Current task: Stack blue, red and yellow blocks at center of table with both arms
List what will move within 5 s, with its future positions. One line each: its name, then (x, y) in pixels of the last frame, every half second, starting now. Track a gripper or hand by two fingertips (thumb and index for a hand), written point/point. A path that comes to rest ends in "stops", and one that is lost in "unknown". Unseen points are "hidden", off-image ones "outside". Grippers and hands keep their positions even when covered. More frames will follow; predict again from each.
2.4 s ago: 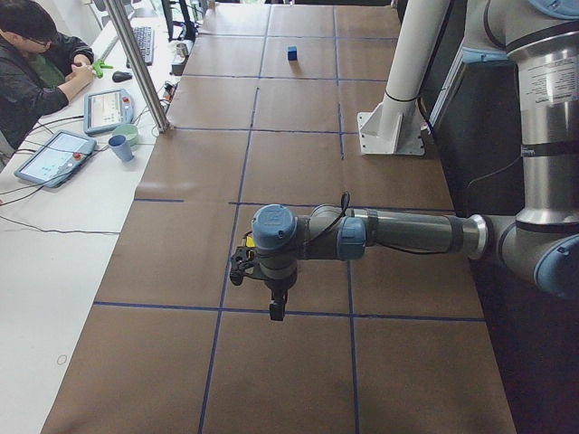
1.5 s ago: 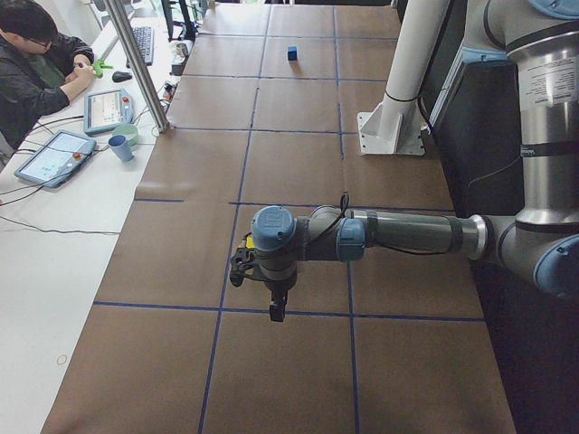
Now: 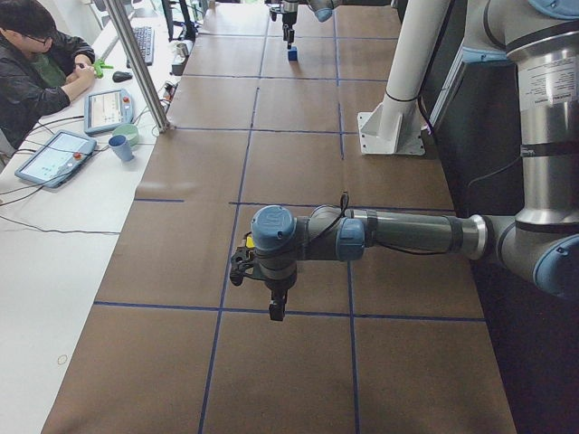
blue block: (292, 53) (292, 53) (289, 62) (284, 75) (279, 88) (278, 110) (282, 124) (284, 128) stops
hand on the left: (75, 67)/(70, 79) (56, 70)/(56, 81) outside outside outside outside outside outside outside outside outside
robot's left gripper: (280, 315)/(286, 282) (281, 315)/(286, 283) (281, 316)/(286, 283) (281, 315)/(286, 283) (280, 314)/(286, 281) (280, 313)/(285, 281) (280, 314)/(286, 281) (280, 314)/(286, 281) (280, 313)/(286, 281) (280, 313)/(285, 281) (265, 300)/(274, 269)
robot's right gripper: (290, 51)/(286, 44) (293, 57)/(290, 49) (294, 59)/(291, 52) (288, 60)/(286, 55) (278, 85)/(277, 80) (280, 122)/(280, 114) (285, 133)/(286, 125) (286, 134)/(287, 127) (286, 136)/(287, 125) (278, 125)/(279, 113) (262, 87)/(261, 76)

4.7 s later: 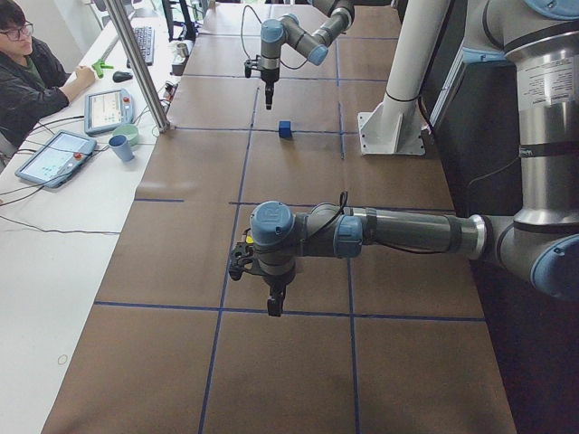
red block: hidden hidden hidden (283, 253) (283, 253) (283, 253) (283, 253) (282, 249) (281, 241) (280, 199) (279, 153)
robot's left gripper: (278, 311)/(284, 279) (254, 289)/(265, 259) (252, 273)/(264, 244) (268, 258)/(275, 232) (276, 262)/(278, 238) (277, 258)/(276, 234) (282, 264)/(280, 241) (285, 265)/(284, 246) (283, 253)/(283, 240) (270, 204)/(272, 191) (274, 151)/(276, 141)
robot's right gripper: (271, 111)/(271, 99) (258, 65)/(254, 55) (266, 22)/(259, 14) (288, 7)/outside stops

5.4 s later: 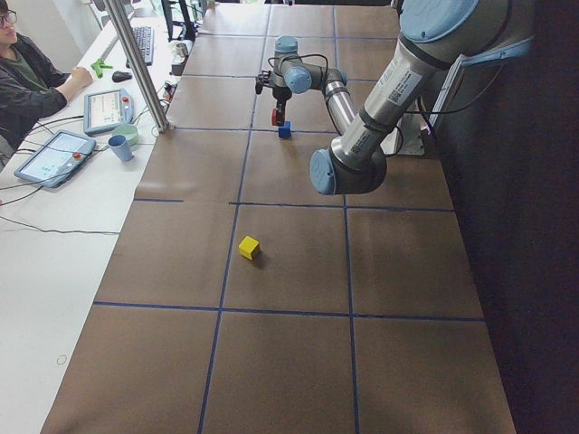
robot's left gripper: (279, 127)/(281, 119) (284, 123)/(285, 116) (285, 124)/(286, 117) (285, 126)/(286, 119) (285, 127)/(286, 120) (285, 128)/(286, 120) (285, 129)/(286, 120) (282, 126)/(284, 113) (274, 128)/(276, 113) (255, 166)/(263, 150) (237, 220)/(252, 201)

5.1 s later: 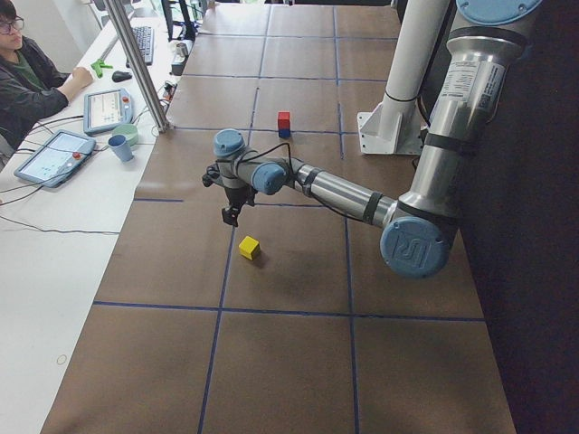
yellow block: (249, 248) (249, 248) (249, 248) (249, 248) (248, 237) (246, 219) (245, 202) (253, 175) (267, 142) (282, 109) (283, 107)
robot's left gripper: (236, 226)/(251, 207) (235, 254)/(250, 234) (237, 255)/(251, 234) (247, 253)/(259, 233) (250, 257)/(262, 237) (252, 251)/(259, 239) (243, 222)/(249, 211) (257, 180)/(259, 169) (279, 134)/(280, 125) (287, 115)/(287, 107) (286, 115)/(286, 108)

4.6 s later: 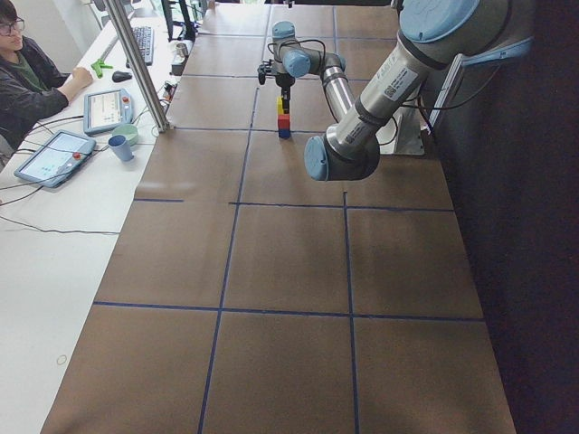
hand on the right: (77, 68)/(86, 70) (77, 68)/(86, 70) (77, 68)/(86, 70) (77, 68)/(86, 70) (77, 68)/(86, 70) (77, 68)/(86, 70) (77, 68)/(86, 70) (77, 68)/(86, 70) (78, 68)/(87, 69) (78, 67)/(88, 69) (71, 58)/(79, 60)
robot's left gripper: (287, 114)/(287, 106) (286, 116)/(286, 108) (285, 118)/(285, 111) (286, 118)/(286, 110) (286, 118)/(287, 110) (287, 118)/(287, 110) (286, 118)/(287, 108) (284, 109)/(284, 95) (276, 131)/(281, 116) (252, 187)/(264, 171) (249, 264)/(263, 239)

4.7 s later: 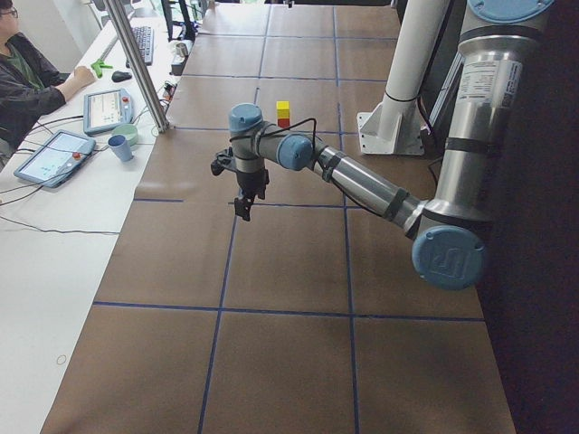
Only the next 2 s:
hand on the right: (79, 67)/(88, 69) (65, 50)/(73, 54) (50, 33)/(58, 39) (33, 27)/(38, 28) (13, 27)/(16, 19)
robot's left gripper: (247, 219)/(261, 199) (259, 293)/(270, 264) (279, 320)/(288, 288) (280, 323)/(289, 291) (277, 319)/(286, 287)

